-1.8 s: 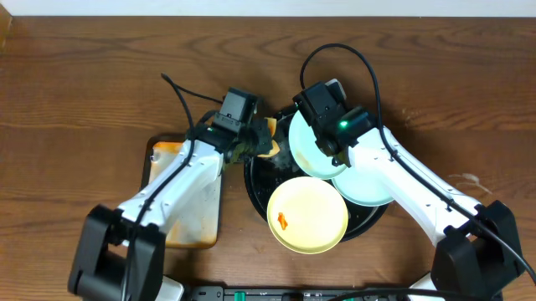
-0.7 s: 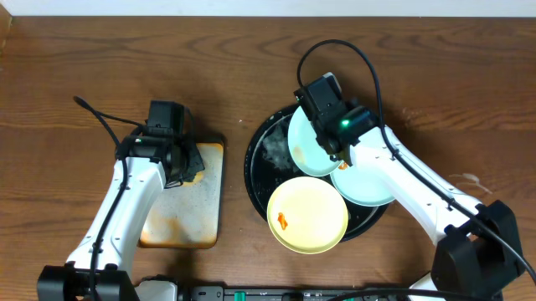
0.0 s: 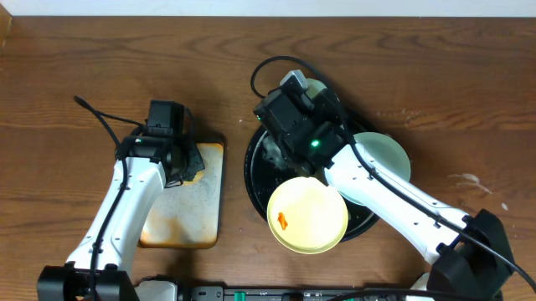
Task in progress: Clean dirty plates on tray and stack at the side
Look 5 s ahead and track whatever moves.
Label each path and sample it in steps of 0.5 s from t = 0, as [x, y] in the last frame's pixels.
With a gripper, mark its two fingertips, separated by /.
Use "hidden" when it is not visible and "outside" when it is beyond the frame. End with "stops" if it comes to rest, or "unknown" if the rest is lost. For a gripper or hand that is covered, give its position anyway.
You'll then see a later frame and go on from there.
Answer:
light green plate: [320, 113] [343, 122] [334, 140] [334, 140] [333, 140] [332, 139] [331, 133] [333, 115] [326, 116] [325, 110] [327, 109]
robot's right gripper: [333, 96]/[333, 96] [336, 93]/[336, 93] [337, 108]/[349, 101] [366, 137]/[388, 142] [357, 156]/[374, 164] [358, 155]/[365, 160] [364, 144]/[364, 144] [370, 116]/[370, 116] [352, 102]/[352, 102] [349, 98]/[349, 98] [351, 97]/[351, 97]

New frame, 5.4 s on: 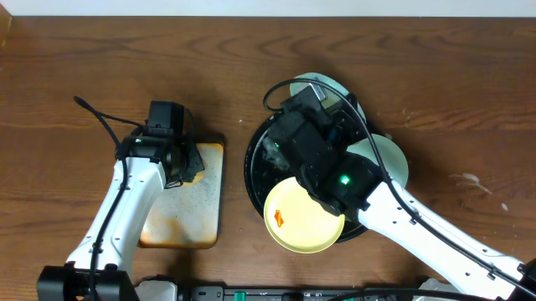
light green plate: [327, 108] [402, 103] [468, 125] [464, 147] [459, 152] stops
yellow and green sponge: [191, 169] [191, 169] [191, 169] [191, 169] [191, 174] [192, 198] [192, 209] [193, 211] [195, 208] [198, 199] [201, 189]
robot's left gripper: [187, 167]/[189, 166] [187, 167]/[189, 166] [187, 167]/[189, 166] [187, 167]/[189, 166] [187, 168]/[189, 167] [184, 175]/[193, 173] [192, 191]/[198, 189] [190, 187]/[198, 184] [186, 206]/[199, 200] [199, 185]/[200, 184] [195, 181]/[204, 178]
robot's right gripper: [353, 97]/[353, 97] [446, 107]/[446, 107] [509, 154]/[509, 154] [496, 170]/[496, 170] [488, 166]/[499, 179] [460, 127]/[477, 140] [437, 143]/[456, 152] stops

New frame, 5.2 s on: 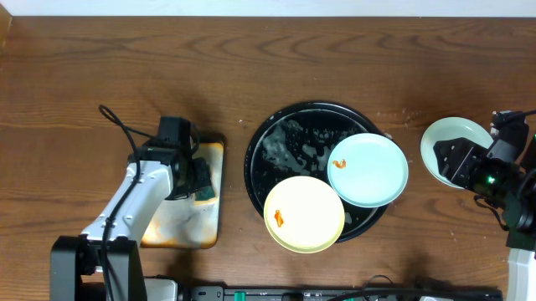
yellow and green sponge: [203, 185] [203, 187] [204, 187] [199, 187] [196, 191] [199, 183] [204, 173] [207, 177] [206, 176] [206, 178] [203, 178]
robot's left gripper: [199, 182]/[200, 181] [196, 191]/[200, 189] [193, 182]/[201, 180] [201, 190]/[202, 190] [182, 180]/[196, 177] [197, 190]/[199, 190] [204, 172]/[205, 172] [195, 179]/[211, 174] [194, 174]/[208, 171] [198, 180]/[209, 178] [203, 181]/[204, 181]
robot's right gripper: [436, 145]/[455, 154] [432, 147]/[452, 154] [422, 155]/[439, 162] stops

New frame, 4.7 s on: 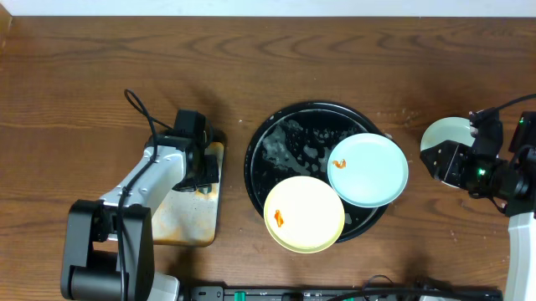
robot's left gripper: [205, 179]/[207, 179] [198, 177]/[199, 177] [185, 179]/[205, 176] [186, 173]/[206, 170] [196, 177]/[207, 175] [190, 179]/[209, 175] [195, 177]/[214, 174] [194, 184]/[209, 182] [203, 181]/[205, 180] [203, 181]/[204, 181] [199, 171]/[201, 171]
robot's right gripper: [422, 154]/[438, 160] [422, 154]/[438, 160] [422, 153]/[438, 159] [422, 152]/[439, 158] [422, 152]/[439, 158] [422, 152]/[438, 158] [423, 151]/[439, 157] [423, 151]/[439, 157] [423, 151]/[439, 157] [423, 151]/[439, 157] [420, 176]/[432, 182]

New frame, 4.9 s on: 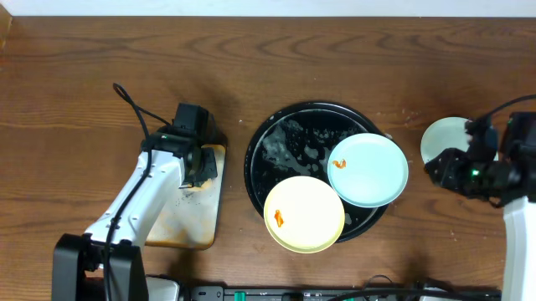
yellow and green sponge: [199, 173] [199, 174] [200, 174] [200, 174] [201, 174] [219, 162] [241, 147] [281, 136] [332, 151] [344, 160] [337, 161]
robot's left gripper: [199, 171]/[201, 170] [199, 172]/[201, 172] [199, 172]/[201, 172] [201, 172]/[202, 172] [201, 172]/[203, 172] [201, 172]/[203, 172] [209, 169]/[211, 169] [277, 135]/[279, 135] [333, 147]/[335, 148] [348, 164]/[349, 164] [335, 162]/[337, 162]
robot's right gripper: [425, 167]/[438, 173] [407, 186]/[420, 194] [391, 173]/[393, 174] [389, 177]/[401, 179] [396, 181]/[405, 184] [393, 174]/[395, 174] [393, 170]/[395, 171] [394, 172]/[395, 172] stops

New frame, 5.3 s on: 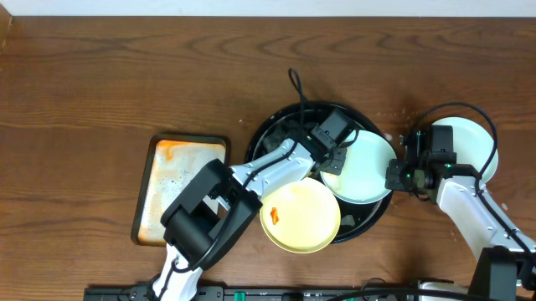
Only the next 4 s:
light green plate: [358, 166] [352, 166] [357, 166] [365, 157] [372, 152] [374, 156] [375, 156] [374, 156] [379, 134]
yellow plate: [300, 214] [292, 213] stops
yellow and green sponge: [333, 162] [328, 159] [306, 147] [286, 138] [243, 127] [205, 164] [189, 181] [183, 187] [181, 196]
robot's left gripper: [325, 157]/[327, 158] [317, 150]/[319, 151] [295, 139]/[297, 139] [284, 136]/[286, 136] [239, 122]/[241, 121] [196, 165]/[198, 165] [187, 177]/[189, 176] [179, 185]/[186, 184] [173, 186]/[191, 182]
robot's right gripper: [394, 176]/[394, 176] [387, 176]/[387, 176] [392, 177]/[392, 177] [412, 143]/[412, 143] [395, 125]/[395, 125] [397, 134]/[407, 132] [409, 154]/[429, 160] [404, 166]/[408, 168] [416, 141]/[416, 141]

